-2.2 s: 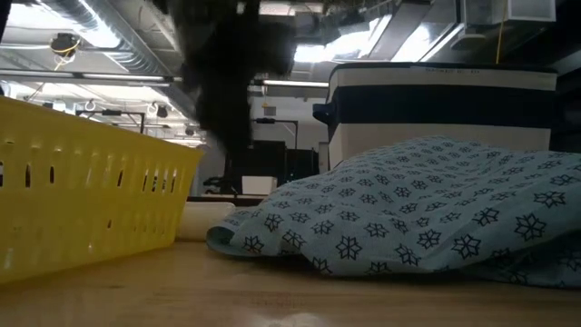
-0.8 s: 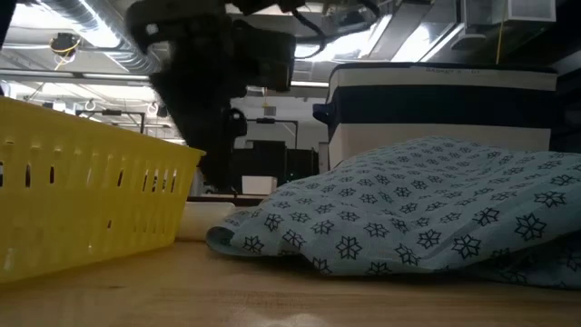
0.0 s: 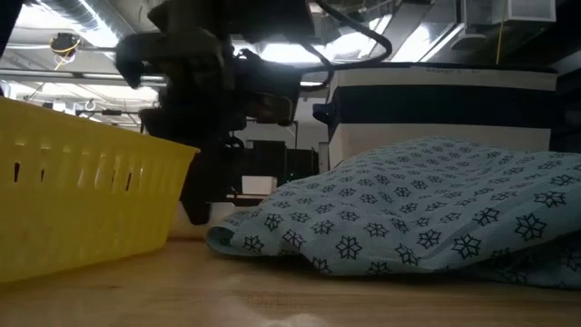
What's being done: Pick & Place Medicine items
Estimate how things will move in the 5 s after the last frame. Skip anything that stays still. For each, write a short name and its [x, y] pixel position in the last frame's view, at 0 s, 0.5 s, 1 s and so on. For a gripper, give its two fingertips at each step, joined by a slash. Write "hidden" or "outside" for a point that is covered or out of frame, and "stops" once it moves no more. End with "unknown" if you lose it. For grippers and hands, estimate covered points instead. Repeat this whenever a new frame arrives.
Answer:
white plastic bottle: [200, 221] [212, 184] hidden hidden hidden hidden hidden hidden hidden hidden hidden
robot's left gripper: [207, 227]/[193, 220] [218, 200]/[218, 195] [195, 33]/[195, 24] outside outside outside outside [29, 33]/outside [121, 64]/[133, 27] [139, 86]/[156, 57] [113, 130]/[140, 112]

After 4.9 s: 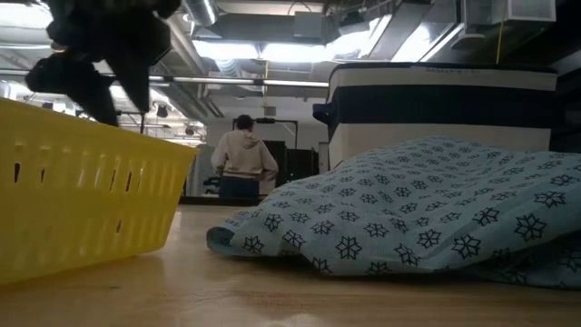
green medicine bottle: hidden hidden hidden hidden hidden hidden hidden [119, 45] [44, 30] [24, 148] [38, 247]
robot's left gripper: [122, 127]/[148, 107] [55, 137]/[84, 124] [32, 181]/[58, 176] [21, 205]/[42, 210] [41, 208]/[53, 209] [53, 207]/[61, 208] [25, 219]/[35, 222] [78, 140]/[87, 134] outside outside [120, 51]/outside

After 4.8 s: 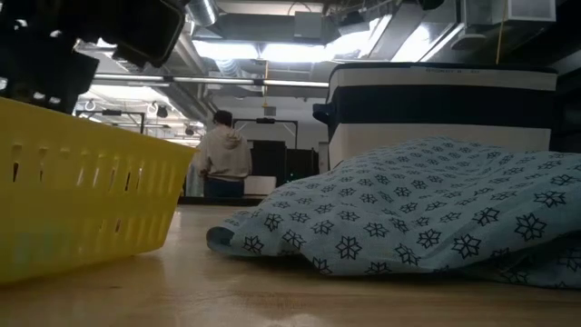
red and white medicine bottle: hidden hidden hidden hidden hidden hidden hidden [136, 102] [83, 32] [33, 164] [108, 235]
robot's left gripper: [47, 85]/outside [151, 49]/outside [115, 152]/[149, 126] [108, 206]/[145, 193] [91, 228]/[129, 221] [88, 243]/[118, 240] [91, 240]/[106, 238] [176, 114]/[187, 104] [90, 21]/outside [36, 173]/[45, 155] [118, 150]/[151, 102]

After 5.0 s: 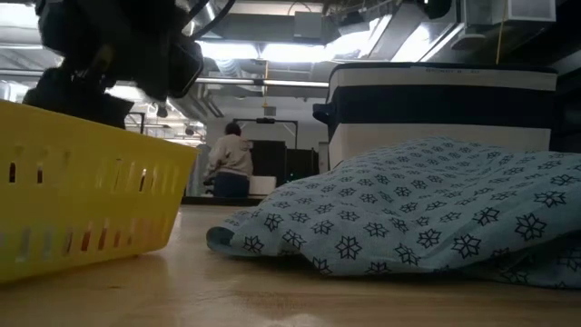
green medicine bottle: [33, 245] [33, 245] [33, 245] [46, 253] [60, 261] [73, 268] [85, 270] stops
red and white medicine bottle: [108, 235] [108, 235] [108, 235] [133, 241] [157, 247] [182, 252] [207, 253] stops
yellow plastic basket: [85, 190] [85, 190] [85, 190] [98, 190] [110, 190] [122, 191] [133, 191] stops
light blue snowflake-patterned cloth: [423, 214] [423, 214] [423, 214] [426, 214] [429, 214] [432, 213] [438, 212] stops
robot's left gripper: [118, 150]/[151, 102] [135, 34]/outside [15, 77]/[17, 74] outside outside [54, 147]/[54, 147] [42, 133]/[43, 131] [41, 163]/[62, 150] outside/[13, 188] outside/[12, 247] outside

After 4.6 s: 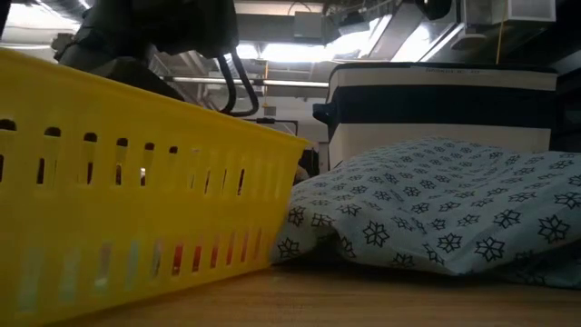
green medicine bottle: hidden hidden [223, 7] hidden [91, 111] [85, 180] [78, 272] [78, 272] [78, 272] [76, 272] [73, 272]
robot's left gripper: outside/[2, 254] outside [189, 68]/[201, 54] outside [136, 87]/[142, 46] [124, 103]/[146, 1] outside outside outside [130, 2]/outside [121, 12]/outside
robot's right gripper: outside outside outside outside outside outside outside outside [392, 68]/[456, 83] [386, 129]/[450, 126] [344, 177]/[413, 171]

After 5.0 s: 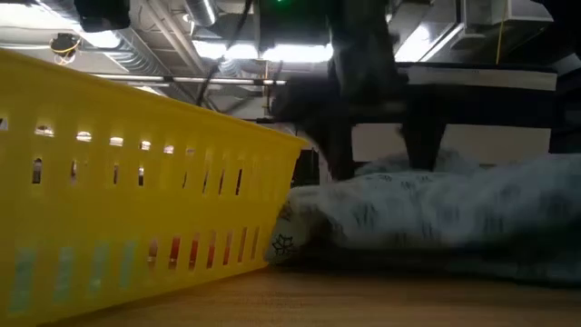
light blue snowflake-patterned cloth: [436, 218] [363, 185] [289, 151] [216, 118] [239, 84] [262, 50] [343, 2] [380, 39] hidden hidden hidden
robot's left gripper: [121, 12]/outside [117, 19]/outside [119, 20]/outside [123, 22]/outside [123, 23]/outside [125, 24]/outside [127, 25]/outside stops
robot's right gripper: [344, 177]/[413, 171] [369, 250]/[443, 241] [398, 243]/[412, 241] [239, 139]/[253, 145] [251, 81]/[262, 87] [267, 48]/[277, 53] outside outside [383, 91]/[391, 91] [410, 112]/[419, 111] [426, 104]/[452, 102]

